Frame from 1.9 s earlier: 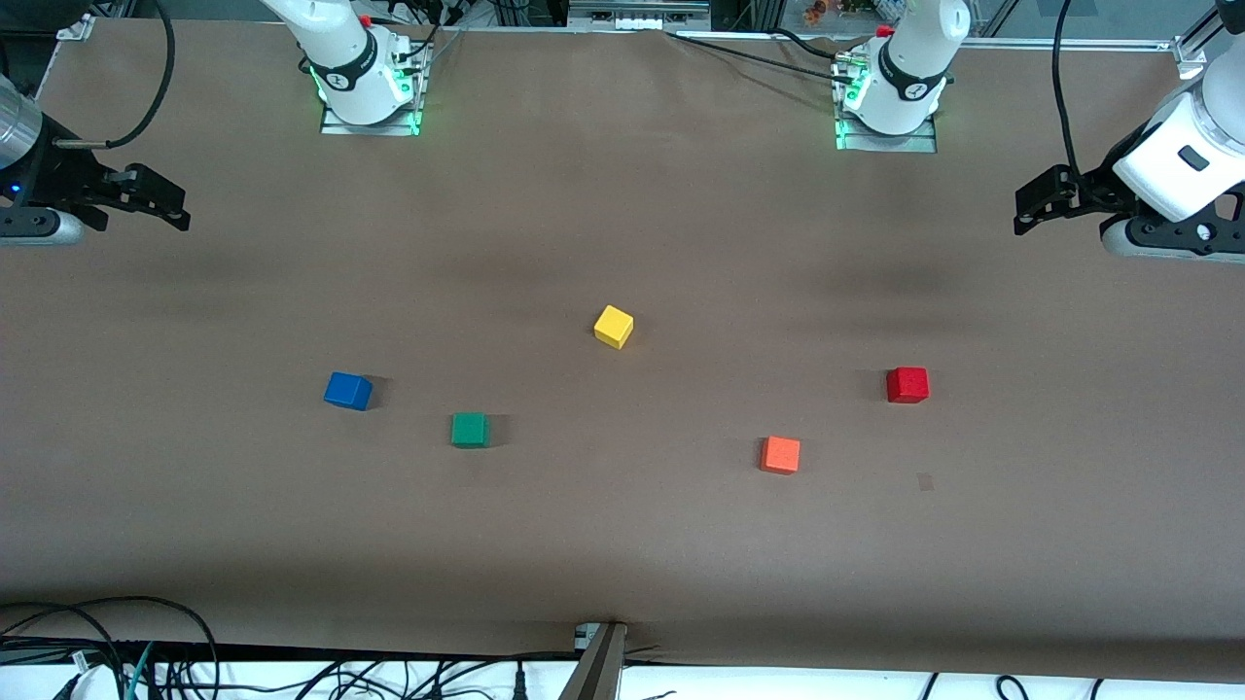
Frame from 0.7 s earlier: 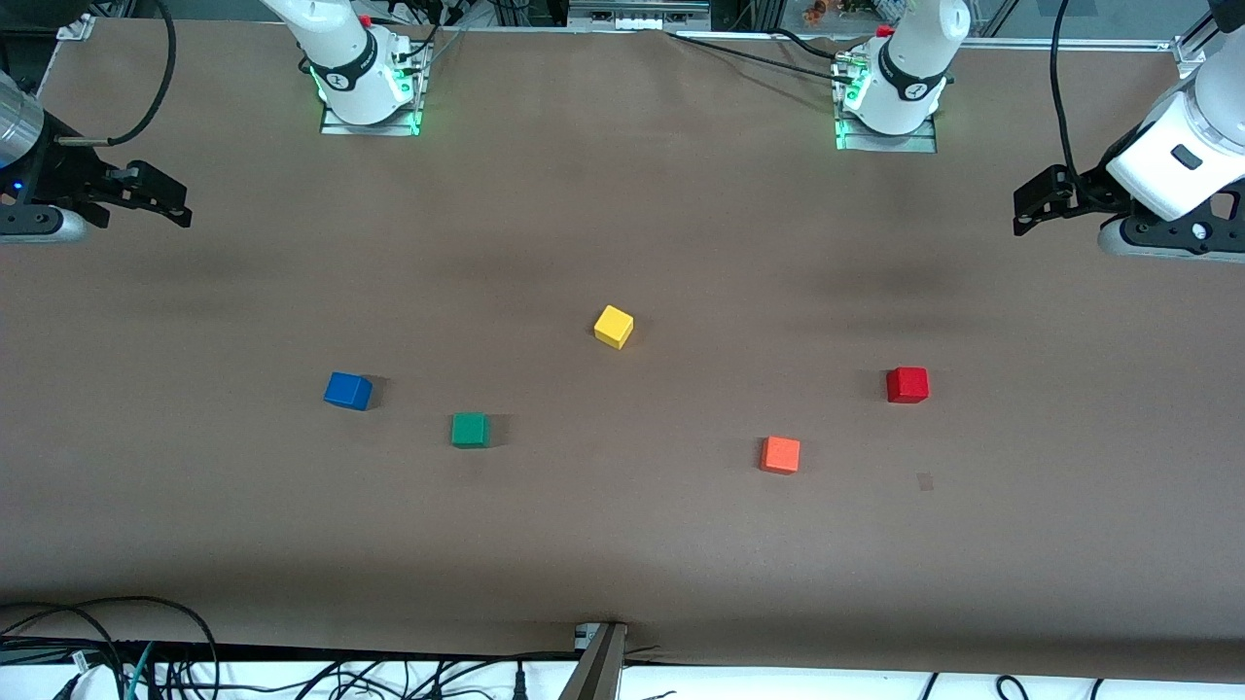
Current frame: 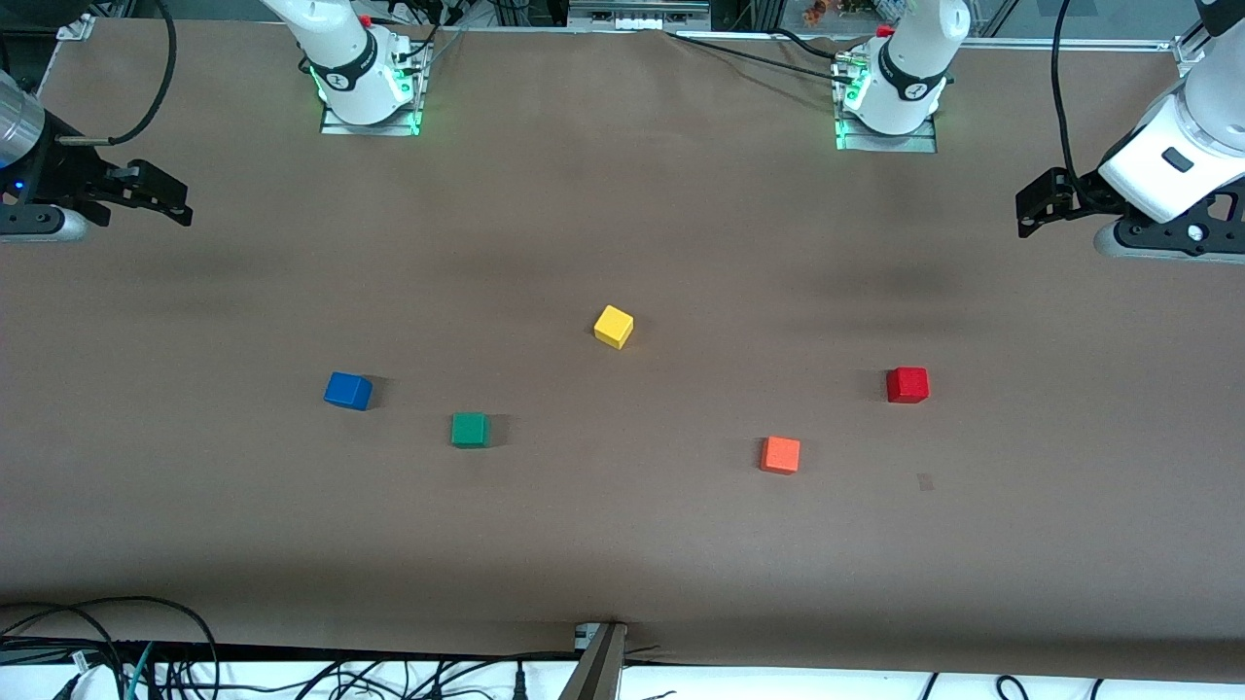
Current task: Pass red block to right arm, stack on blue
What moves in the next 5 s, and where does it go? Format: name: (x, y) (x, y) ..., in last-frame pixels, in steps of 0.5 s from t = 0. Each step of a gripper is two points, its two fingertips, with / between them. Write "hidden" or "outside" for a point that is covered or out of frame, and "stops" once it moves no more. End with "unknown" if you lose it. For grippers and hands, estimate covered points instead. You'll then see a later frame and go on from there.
robot's left gripper: (1023, 229)/(1106, 234) (1052, 227)/(1140, 230) (1069, 223)/(1162, 225) (1033, 251)/(1116, 254) (963, 323)/(1032, 324) (916, 360)/(975, 360) (891, 370)/(944, 370) (885, 376)/(936, 375) (894, 380)/(932, 381) (900, 382)/(929, 384) (920, 392)/(950, 404)

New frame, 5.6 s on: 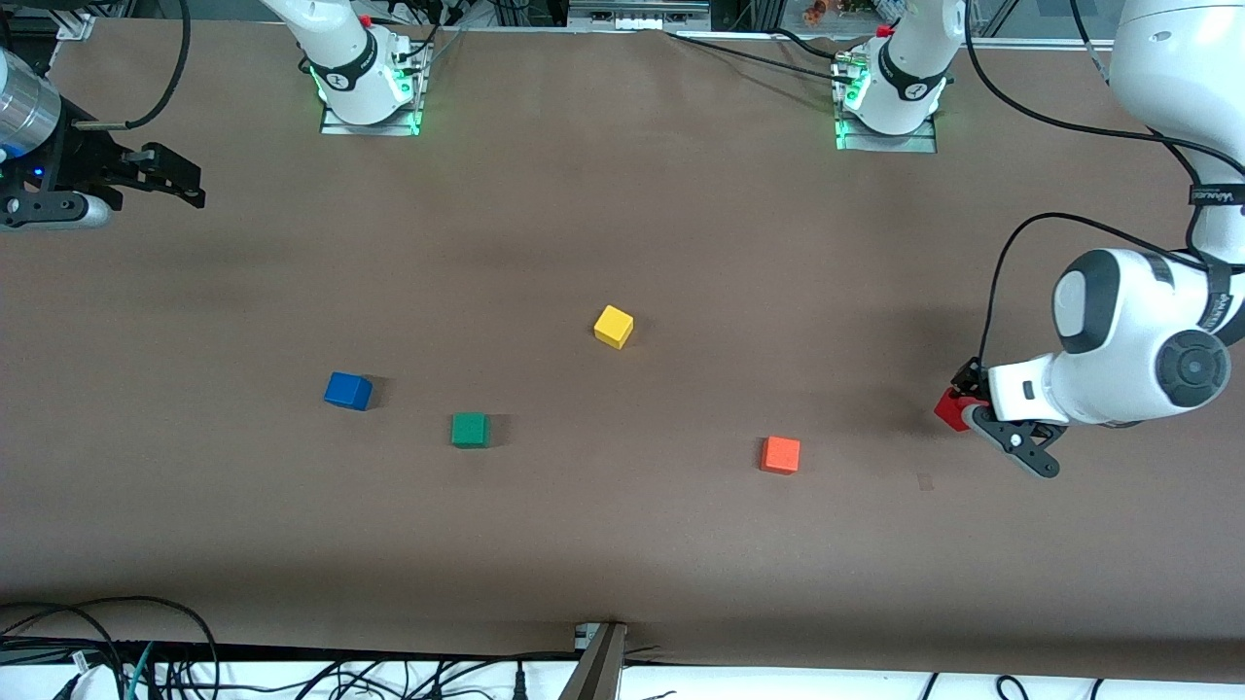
red block: (957, 408) (943, 413) (898, 408) (801, 391) (670, 332) (598, 295) (570, 288) (563, 293) (557, 290) stops
robot's left gripper: (955, 393)/(982, 415) (962, 395)/(980, 425) (903, 387)/(907, 423) (818, 387)/(816, 424) (679, 319)/(668, 359) (606, 276)/(593, 316) (585, 272)/(573, 312) (576, 277)/(565, 318) (568, 274)/(557, 314) (568, 275)/(557, 315) (586, 281)/(572, 340)
robot's right gripper: (123, 202)/(199, 201) (130, 202)/(204, 200) (164, 204)/(228, 198) (271, 249)/(298, 246) (427, 287)/(444, 286) (491, 307)/(498, 310) (521, 306)/(526, 310) (549, 299)/(559, 302) stops

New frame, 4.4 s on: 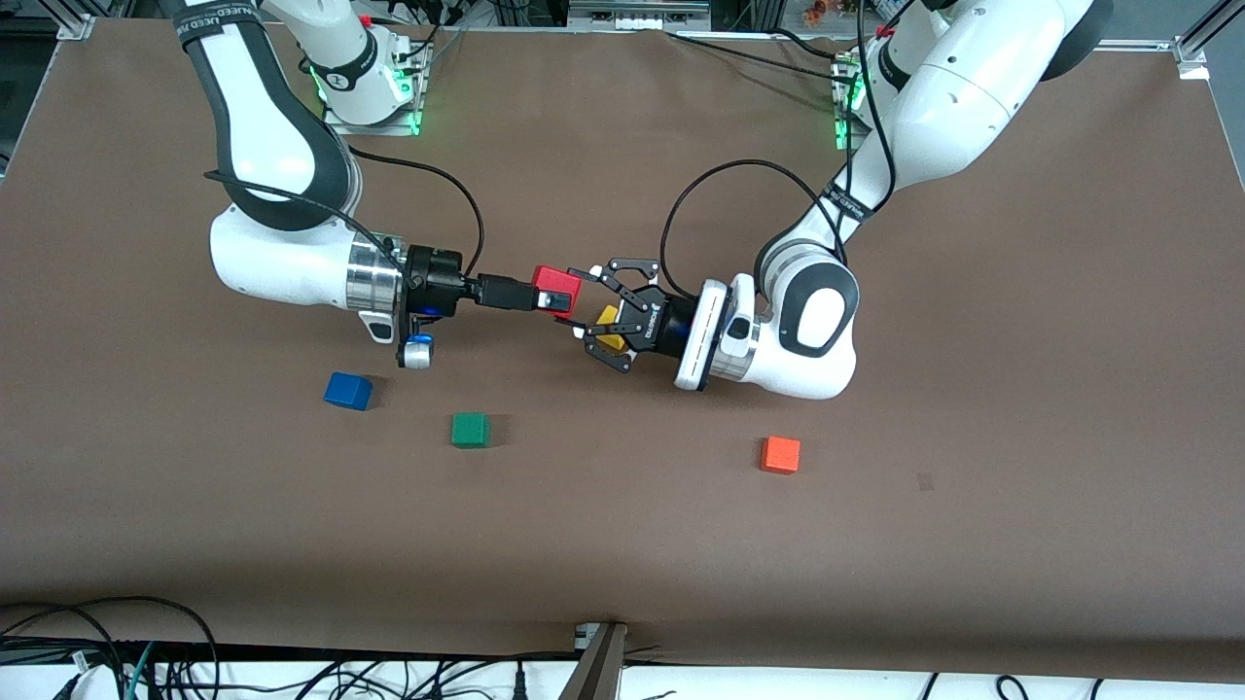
red block: (556, 290) (555, 288) (528, 291) (442, 306) (367, 352) (342, 383) (324, 388) stops
robot's left gripper: (568, 275)/(557, 315) (571, 274)/(558, 321) (688, 350)/(680, 424) (807, 342)/(792, 414) (937, 324)/(925, 396) (985, 259)/(1000, 339) (953, 186)/(1011, 247) (1024, 255)/(1100, 292) (1025, 210)/(1106, 226) (1040, 217)/(1119, 217) (1038, 222)/(1117, 221)
robot's right gripper: (561, 300)/(569, 303) (561, 298)/(568, 301) (534, 302)/(548, 301) (434, 317)/(462, 311) (341, 354)/(374, 348) (323, 391)/(355, 386) (302, 398)/(334, 394) (310, 398)/(342, 394) (317, 397)/(349, 392) (303, 398)/(356, 391) (241, 391)/(302, 386)

